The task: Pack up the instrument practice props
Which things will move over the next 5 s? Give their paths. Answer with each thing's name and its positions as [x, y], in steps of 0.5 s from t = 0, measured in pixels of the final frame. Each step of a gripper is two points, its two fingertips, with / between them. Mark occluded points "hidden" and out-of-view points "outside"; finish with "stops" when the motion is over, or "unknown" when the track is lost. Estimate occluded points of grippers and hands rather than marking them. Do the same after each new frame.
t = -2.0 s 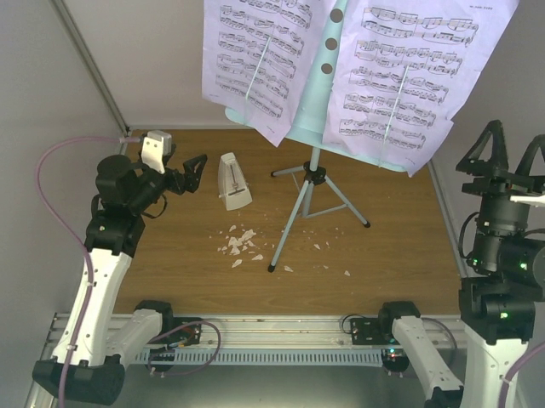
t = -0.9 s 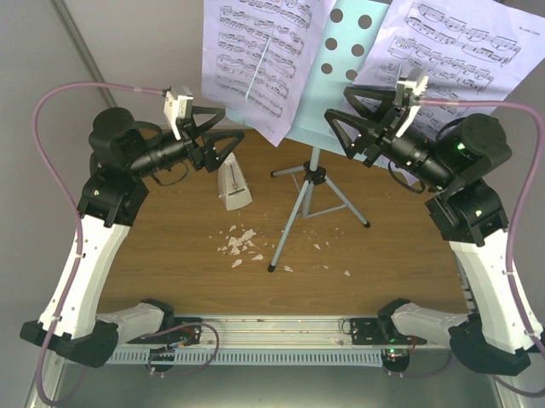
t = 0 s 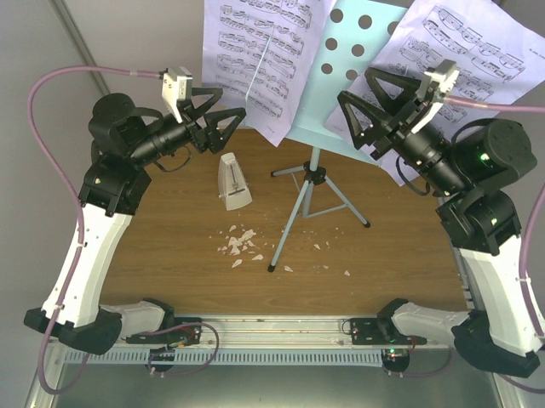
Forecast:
lilac sheet music page: [261, 61] [261, 61] [261, 61] [261, 61] [261, 61] [275, 56] [328, 46] [393, 67] [349, 123] [313, 153] [281, 153]
robot's left gripper: [222, 92]/[245, 111] [224, 79]/[246, 97] [236, 73]/[255, 88] [252, 79]/[258, 88] [257, 86]/[258, 87] [252, 90]/[253, 91] [247, 88]/[247, 89] [239, 81]/[249, 94] [218, 141]/[231, 182] [232, 181]/[235, 226] [248, 176]/[253, 212]
robot's right gripper: [341, 94]/[367, 72] [286, 88]/[312, 74] [300, 74]/[330, 65] [288, 55]/[310, 49] [298, 49]/[299, 49] [319, 47]/[320, 47] [372, 42]/[372, 42] [452, 89]/[453, 89] [365, 119]/[365, 119] [327, 131]/[327, 131] [312, 134]/[312, 133]

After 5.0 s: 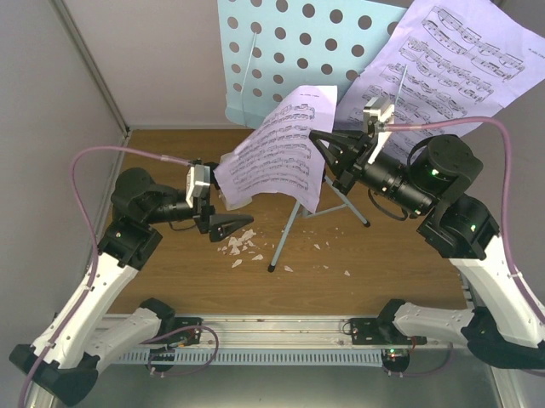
lilac sheet music page: [282, 153] [275, 155] [239, 162] [186, 180] [174, 209] [172, 213] stops
robot's left gripper: [249, 177]/[252, 218] [244, 182]/[246, 190] [240, 177]/[240, 178] [178, 192]/[179, 192] [169, 222]/[169, 222] [169, 225]/[169, 225] [154, 231]/[170, 213] [119, 233]/[141, 210] [133, 206]/[153, 191] [169, 157]/[195, 160] [177, 158]/[201, 167]
robot's right gripper: [312, 134]/[312, 133] [310, 137]/[310, 137] [308, 155]/[323, 138] [323, 168]/[354, 137] [347, 174]/[387, 153] [344, 183]/[382, 169] [334, 193]/[370, 179] [325, 211]/[357, 206] [400, 177]/[427, 193] [483, 107]/[513, 131] [525, 94]/outside

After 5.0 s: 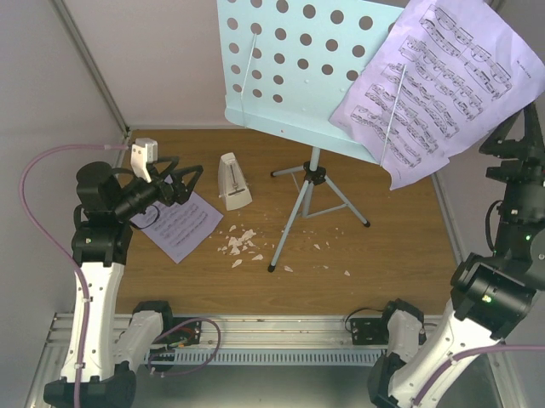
lilac sheet music page with torn edge: [435, 89] [425, 89] [414, 90] [422, 90] [434, 90] [435, 90] [431, 89] [429, 88] [437, 88] [490, 97] [509, 104]
robot's left gripper: [178, 158]/[201, 168] [183, 159]/[204, 172] [185, 159]/[206, 173] [186, 158]/[206, 172] [228, 150]/[244, 172] [338, 138]/[351, 163] [379, 127]/[389, 139] [395, 122]/[400, 130] [399, 127]/[400, 128] [397, 126]/[398, 127] [392, 122]/[393, 123]
robot's right gripper: [526, 96]/outside [486, 105]/[531, 106] [444, 123]/[492, 102] [426, 137]/[476, 106] [457, 110]/[473, 103] [468, 103]/[468, 103] [464, 103]/[465, 103] [462, 103]/[462, 103] [466, 101]/[466, 101] outside outside

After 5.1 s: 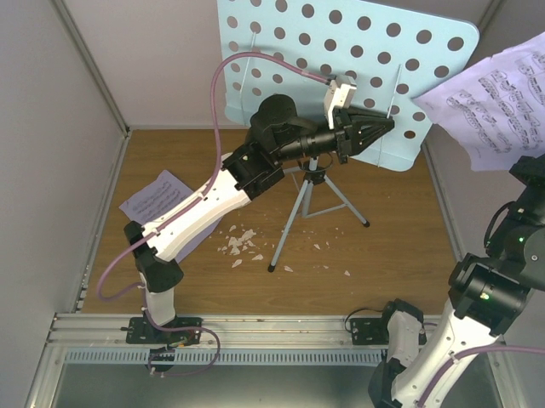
lilac sheet music page with torn edge: [513, 106] [498, 89] [432, 117] [396, 141] [396, 123] [388, 128] [331, 147] [269, 180] [233, 195] [175, 200] [156, 221]
robot's left gripper: [389, 119]/[392, 123] [360, 120]/[374, 144] [280, 140]/[289, 182] [279, 128]/[282, 179] [334, 147]/[333, 177] [332, 152]/[332, 152] [278, 160]/[278, 160] [240, 195]/[240, 195] [214, 206]/[214, 206] [165, 208]/[165, 207] [152, 225]/[152, 225]
robot's right gripper: outside outside [448, 148]/[449, 148] [433, 142]/[433, 141] [430, 137]/[431, 137] [426, 136]/[437, 128] [433, 126]/[473, 119] [461, 138]/[492, 158] [440, 166]/[464, 188] [445, 174]/[473, 197] [441, 176]/[470, 197]

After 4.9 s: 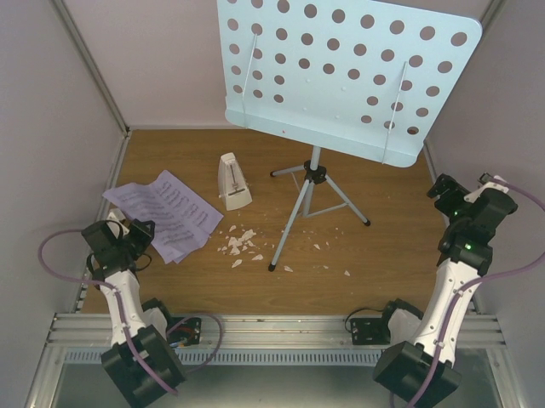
lilac sheet music page with torn edge: [156, 220] [157, 226] [152, 228] [163, 224] [173, 226] stops
robot's left gripper: [152, 223]/[152, 223] [141, 238]/[148, 223] [120, 233]/[135, 211] [142, 231]/[161, 212] [115, 230]/[137, 206] [196, 197]/[220, 198] [262, 197]/[276, 214] [284, 195]/[293, 211] [293, 202]/[300, 213] stops
robot's right gripper: [442, 176]/[470, 197] [426, 176]/[453, 194] [357, 185]/[374, 189] [348, 188]/[365, 192] [348, 186]/[367, 192] [351, 184]/[364, 188] [324, 192]/[332, 196] [317, 186]/[324, 190] [318, 179]/[322, 180] [320, 178]/[323, 178] [323, 181]/[326, 179]

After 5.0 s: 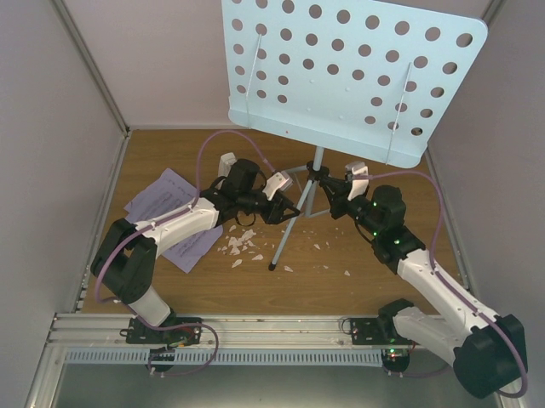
robot's left gripper: [292, 205]/[298, 213] [284, 198]/[296, 214] [281, 196]/[293, 212] [280, 196]/[294, 210] [279, 196]/[293, 210] [279, 197]/[293, 212] [280, 199]/[293, 212] stops
robot's right gripper: [323, 181]/[326, 179] [317, 189]/[336, 179] [330, 198]/[354, 195] [327, 189]/[334, 202] [330, 175]/[326, 195] [328, 176]/[321, 194] [326, 174]/[320, 190] [323, 173]/[317, 187] [324, 174]/[319, 185] [326, 176]/[323, 185] [327, 176]/[328, 184]

